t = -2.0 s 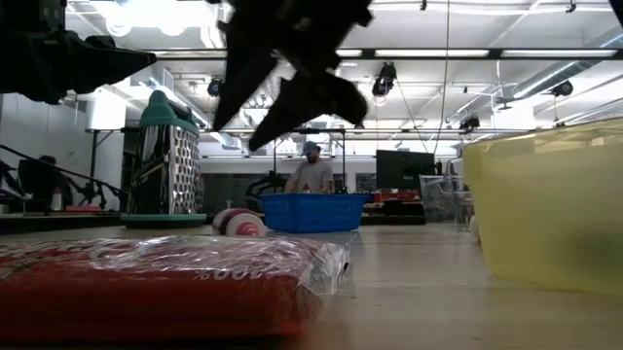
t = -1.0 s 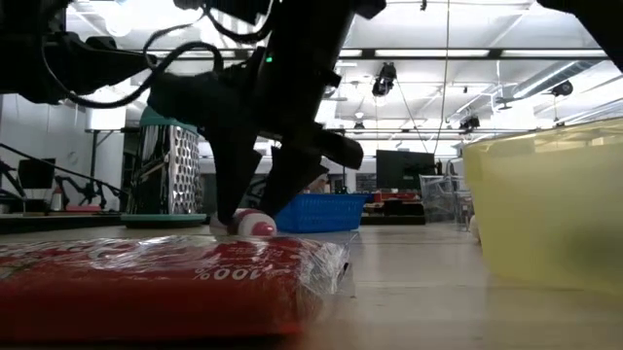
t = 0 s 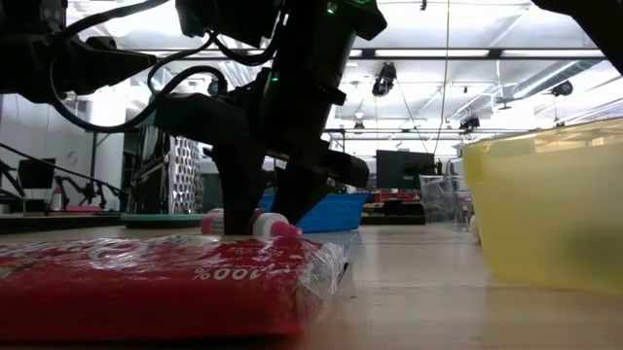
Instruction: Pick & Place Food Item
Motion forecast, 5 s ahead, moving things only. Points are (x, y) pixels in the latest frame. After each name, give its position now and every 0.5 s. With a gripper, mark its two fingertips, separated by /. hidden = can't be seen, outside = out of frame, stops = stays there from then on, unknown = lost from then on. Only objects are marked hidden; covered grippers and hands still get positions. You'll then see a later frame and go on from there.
white bottle with pink cap: (249, 225) (249, 225) (249, 225) (251, 168) (305, 70) (401, 26) (513, 4) hidden hidden hidden hidden
robot's right gripper: (233, 244)/(265, 246) (237, 245)/(262, 246) (238, 244)/(264, 245) (238, 173)/(262, 178) (292, 77)/(312, 88) (389, 33)/(412, 47) outside outside outside outside outside

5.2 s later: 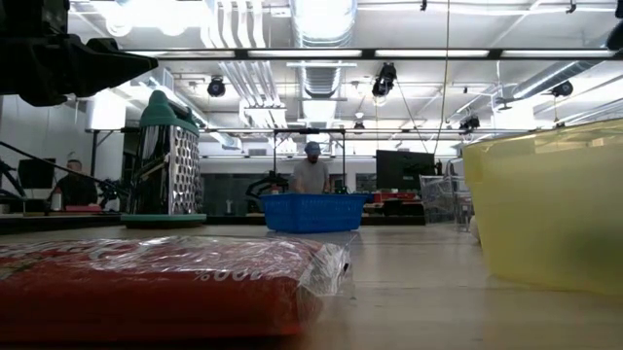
robot's right gripper: outside outside outside outside outside outside (544, 98)/(575, 98) (446, 111)/(478, 116) (410, 134)/(443, 139) (371, 126)/(403, 136) (324, 96)/(355, 121)

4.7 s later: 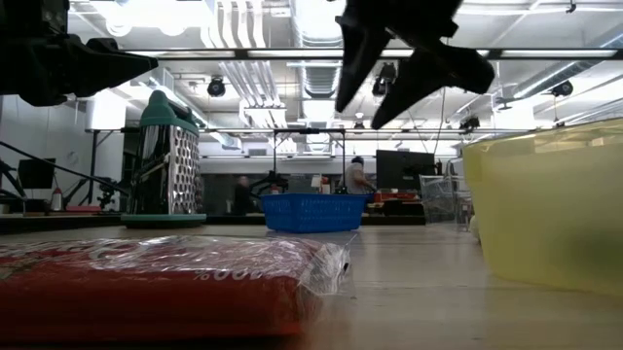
red plastic-wrapped food packet: (164, 286) (164, 286) (164, 286) (164, 286) (162, 287) (158, 290) (144, 294) (134, 297) stops
robot's left gripper: (156, 63)/(148, 66) (156, 63)/(148, 66) (156, 63)/(148, 66) (157, 65)/(149, 68) (157, 66)/(149, 69) (157, 66)/(149, 69) (157, 66)/(149, 69) (157, 70)/(146, 56) (158, 72)/(148, 56) (132, 52)/(108, 30) outside
robot's right gripper: (341, 111)/(372, 126) (312, 81)/(339, 109) (295, 41)/(316, 83) (270, 150)/(294, 175) (249, 268)/(280, 263) (246, 283)/(278, 274) (199, 232)/(242, 238) (138, 50)/(190, 99) outside/(198, 33) (199, 48)/(233, 90) (220, 87)/(247, 117)

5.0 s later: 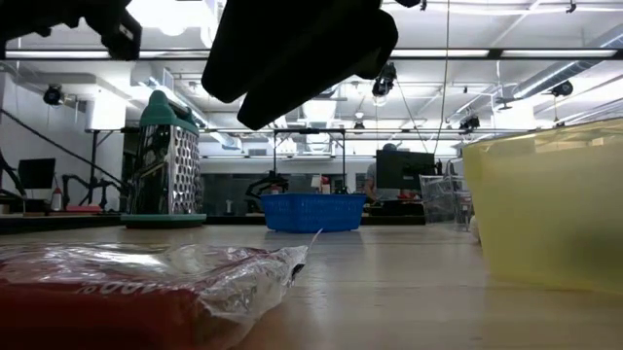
red plastic-wrapped food packet: (134, 297) (134, 297) (134, 297) (134, 297) (134, 297) (134, 297) (134, 287) (138, 275) (149, 268) (165, 250) (184, 245)
translucent yellow plastic tub: (553, 206) (553, 206) (553, 206) (553, 206) (553, 206) (550, 207) (546, 207) (545, 207) (540, 208) stops
robot's left gripper: outside (123, 42)/(85, 13) (110, 64)/(65, 39) (113, 95)/(73, 78) (89, 157)/(41, 149) (11, 201)/outside (5, 264)/outside (5, 280)/outside (37, 283)/outside (86, 269)/(72, 275) (112, 260)/(108, 264)
robot's right gripper: (220, 87)/(247, 117) (313, 135)/(328, 152) (239, 20)/(289, 94) outside/(291, 68) (295, 59)/(368, 120) (275, 122)/(349, 179) (281, 154)/(352, 205) (221, 79)/(304, 152) (204, 132)/(273, 181) (200, 143)/(259, 184) (280, 122)/(318, 145)

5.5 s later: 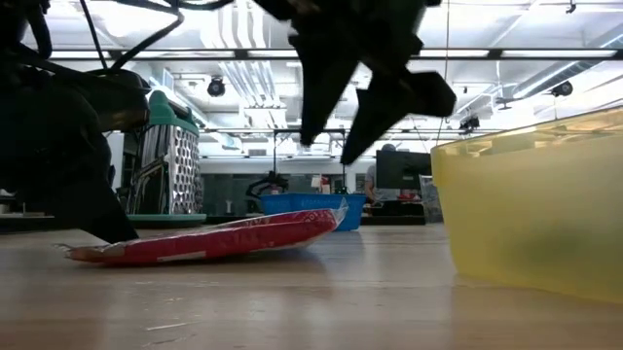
red plastic-wrapped food packet: (202, 239) (202, 239) (202, 239) (200, 237) (198, 234) (195, 232) (193, 232) (194, 232) (194, 232) (196, 229) (248, 181)
robot's left gripper: (124, 254)/(123, 257) (124, 254)/(122, 257) (124, 254)/(122, 257) (124, 253)/(122, 257) (125, 253)/(123, 257) (125, 253)/(123, 257) (125, 252)/(123, 256) (136, 240)/(134, 242) (140, 193)/(134, 187) (140, 81)/(127, 59) (145, 27)/(129, 2)
robot's right gripper: (307, 144)/(341, 161) (318, 212)/(350, 222) (282, 215)/(313, 232) (240, 178)/(271, 205) (240, 178)/(271, 205) (246, 183)/(270, 204) (258, 194)/(258, 194) (259, 195)/(259, 195) (260, 195)/(260, 195) (262, 189)/(262, 189) (279, 155)/(279, 155)

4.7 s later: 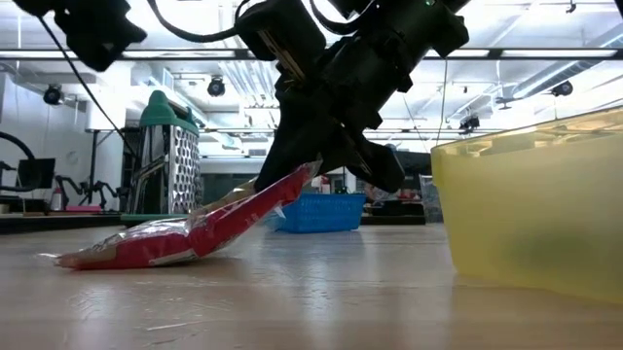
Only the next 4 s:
red plastic-wrapped food packet: (198, 227) (282, 150) (366, 72) (411, 101) (457, 130) hidden hidden hidden hidden
robot's right gripper: (262, 188)/(262, 188) (315, 117)/(315, 117) (388, 50)/(388, 50) (447, 73)/(447, 73) (470, 102)/(470, 102) (484, 148)/(484, 148) (488, 178)/(488, 178) (482, 179)/(490, 179) (477, 179)/(496, 178)

